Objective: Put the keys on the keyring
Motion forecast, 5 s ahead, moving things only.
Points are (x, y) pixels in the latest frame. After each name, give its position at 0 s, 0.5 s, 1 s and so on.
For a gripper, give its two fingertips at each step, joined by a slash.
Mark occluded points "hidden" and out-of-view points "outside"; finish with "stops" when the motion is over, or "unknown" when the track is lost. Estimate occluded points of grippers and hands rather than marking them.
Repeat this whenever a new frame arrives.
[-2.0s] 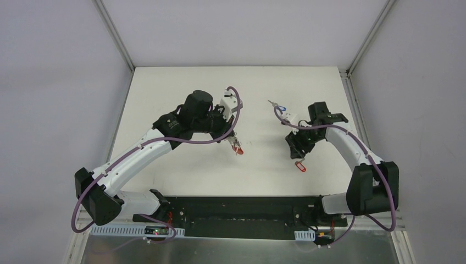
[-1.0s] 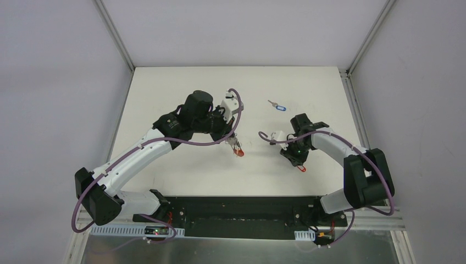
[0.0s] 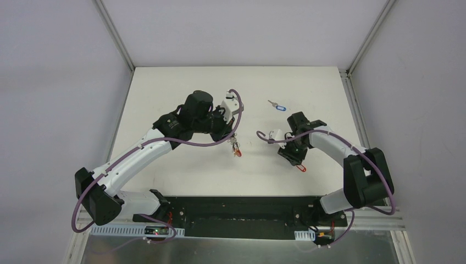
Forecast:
keyring with tagged keys: (234, 147) (235, 146) (235, 146) (235, 147) (235, 147) (235, 147) (235, 147) (235, 148) (237, 150) (240, 153) (242, 152)
key with red tag: (300, 166) (300, 166) (300, 166) (299, 166) (299, 166) (298, 166) (298, 166) (296, 165) (279, 156) (260, 147) (253, 145)
robot's left gripper: (235, 134)/(235, 134) (235, 134)/(235, 134) (235, 134)/(235, 134) (235, 134)/(235, 134) (234, 134)/(234, 134) (234, 134)/(234, 134) (234, 135)/(234, 135) (234, 136)/(234, 136) (237, 142)/(237, 142) (243, 140)/(243, 140) (244, 141)/(244, 141)
robot's right gripper: (293, 164)/(295, 159) (296, 165)/(297, 161) (296, 165)/(296, 164) (293, 164)/(293, 163) (293, 165)/(294, 163) (293, 165)/(293, 164) (293, 164)/(293, 164) (292, 162)/(292, 162) (277, 146)/(277, 146) (258, 141)/(258, 141) (251, 139)/(251, 139)

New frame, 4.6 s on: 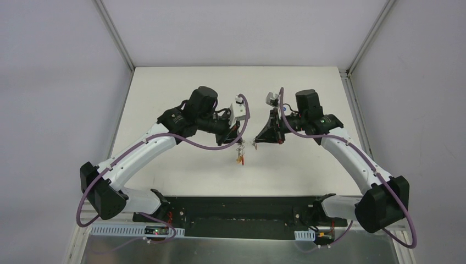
robot's left gripper: (243, 141)/(243, 141) (244, 140)/(244, 140) (245, 139)/(245, 139) (245, 140)/(245, 140) (245, 141)/(245, 141) (244, 143)/(244, 143) (245, 144)/(245, 144) (245, 144)/(245, 144) (245, 145)/(245, 145) (245, 151)/(245, 151) (243, 144)/(243, 144)

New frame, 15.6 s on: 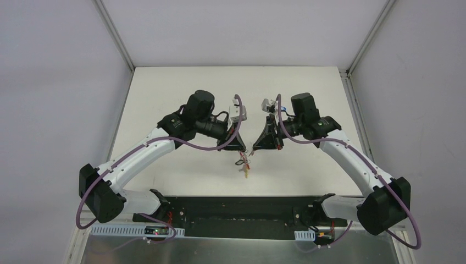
keyring with tagged keys: (244, 163) (246, 162) (248, 160) (249, 159) (251, 158) (252, 155) (243, 158) (238, 159) (237, 160) stops
key with red tag: (251, 153) (253, 152) (255, 151) (258, 150) (257, 150) (258, 150) (265, 146) (268, 155) stops
robot's left gripper: (247, 149)/(247, 149) (252, 146)/(252, 146) (254, 144)/(254, 144) (255, 145)/(255, 145) (255, 144)/(255, 144) (256, 143)/(256, 143) (245, 143)/(245, 143) (240, 147)/(240, 147) (238, 150)/(238, 150) stops
robot's right gripper: (253, 148)/(253, 148) (256, 147)/(256, 147) (258, 144)/(258, 144) (257, 145)/(257, 145) (256, 145)/(256, 145) (257, 146)/(257, 146) (265, 140)/(265, 140) (269, 152)/(269, 152) (267, 153)/(268, 153) (267, 153)/(269, 151) (259, 140)/(261, 133)

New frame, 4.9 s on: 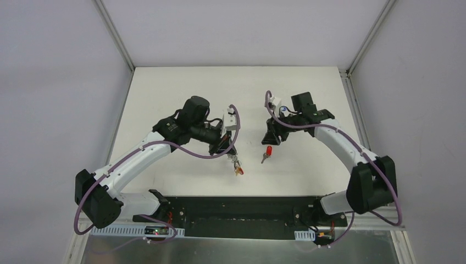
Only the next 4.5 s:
keyring with tagged keys: (236, 164) (242, 162) (245, 161) (247, 160) (248, 160) (248, 161) stops
robot's left gripper: (237, 152)/(237, 152) (245, 150)/(245, 150) (250, 144)/(250, 144) (251, 143)/(251, 143) (250, 139)/(250, 143) (249, 138)/(249, 146) (252, 149)/(252, 153) (252, 150)/(252, 150) (253, 148)/(253, 148) (254, 147)/(254, 147)
robot's right gripper: (262, 142)/(265, 137) (250, 150)/(249, 141) (249, 151)/(248, 147) (249, 150)/(249, 150) (250, 152)/(250, 152) (251, 154)/(251, 154) (252, 153)/(252, 153) (251, 153)/(251, 153) (254, 152)/(253, 150) (254, 150)/(254, 149)

